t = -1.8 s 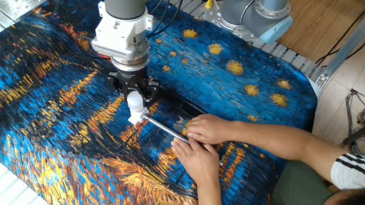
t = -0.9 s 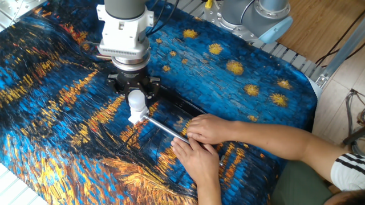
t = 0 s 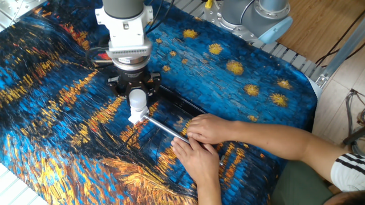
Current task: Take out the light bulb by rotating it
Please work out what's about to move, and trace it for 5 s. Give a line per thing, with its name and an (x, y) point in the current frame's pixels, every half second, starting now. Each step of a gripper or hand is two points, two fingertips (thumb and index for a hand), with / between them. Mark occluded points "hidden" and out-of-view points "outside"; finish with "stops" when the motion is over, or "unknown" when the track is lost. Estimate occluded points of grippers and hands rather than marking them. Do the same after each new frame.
gripper: (139, 100)/(139, 100) (139, 100)/(139, 100) (138, 100)/(137, 100) (135, 103)/(134, 103) (132, 104)/(132, 104) (137, 101)/(125, 108) (140, 98)/(123, 108) (143, 95)/(123, 106) (148, 92)/(127, 99) (146, 93)/(125, 94) (152, 99)/(133, 96)

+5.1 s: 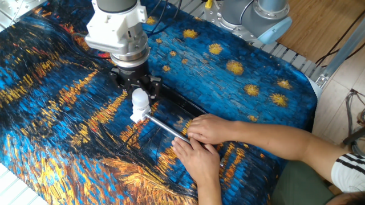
white light bulb: (140, 100) (139, 100) (138, 100) (139, 99) (138, 99) (138, 99) (137, 98) (138, 98) (138, 98) (136, 100) (133, 102)
gripper: (152, 101)/(134, 97) (148, 104)/(133, 99) (146, 103)/(133, 97) (148, 102)/(133, 96) (145, 100)/(132, 95) (141, 100)/(136, 98) (138, 100)/(136, 99) (135, 99)/(135, 99) (134, 101)/(134, 101) (138, 98)/(123, 105) (137, 94)/(117, 104)

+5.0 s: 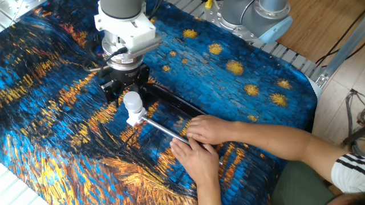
gripper: (137, 94)/(117, 104) (141, 90)/(121, 95) (149, 92)/(130, 91) (149, 95)/(133, 92) (149, 95)/(134, 90) (151, 97)/(136, 92) (149, 99)/(133, 93) (149, 98)/(133, 91) (150, 101)/(135, 94) (148, 101)/(134, 94) (146, 100)/(134, 94)

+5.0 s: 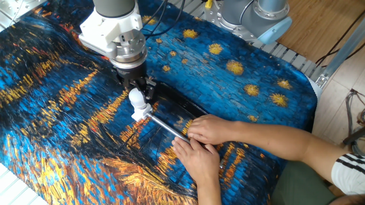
white light bulb: (137, 99) (137, 100) (136, 102) (137, 103) (137, 105) (135, 105) (133, 104) (129, 102) (129, 98) (136, 99) (147, 105)
gripper: (145, 100)/(135, 95) (143, 100)/(139, 99) (136, 100)/(136, 100) (134, 101)/(134, 101) (132, 104)/(131, 104) (127, 106)/(126, 107) (126, 104)/(125, 104) (126, 99)/(125, 100) (129, 94)/(128, 94) (137, 95)/(136, 95) (150, 100)/(150, 100)

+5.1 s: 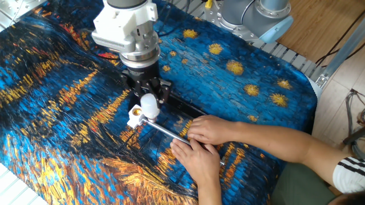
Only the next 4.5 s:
white light bulb: (150, 107) (156, 114) (155, 113) (156, 109) (159, 106) (152, 105) stops
hand on the right: (201, 143)/(188, 135) (201, 143)/(188, 135) (201, 143)/(188, 135) (201, 143)/(188, 135) (201, 143)/(188, 135) (201, 143)/(188, 135) (258, 173)/(250, 164) outside outside outside
gripper: (152, 103)/(152, 103) (159, 110)/(158, 110) (158, 109)/(157, 109) (165, 108)/(154, 102) (170, 106)/(152, 100) (168, 105)/(151, 100) (154, 100)/(142, 95) (143, 93)/(135, 89) (140, 86)/(134, 83) (138, 80)/(134, 77)

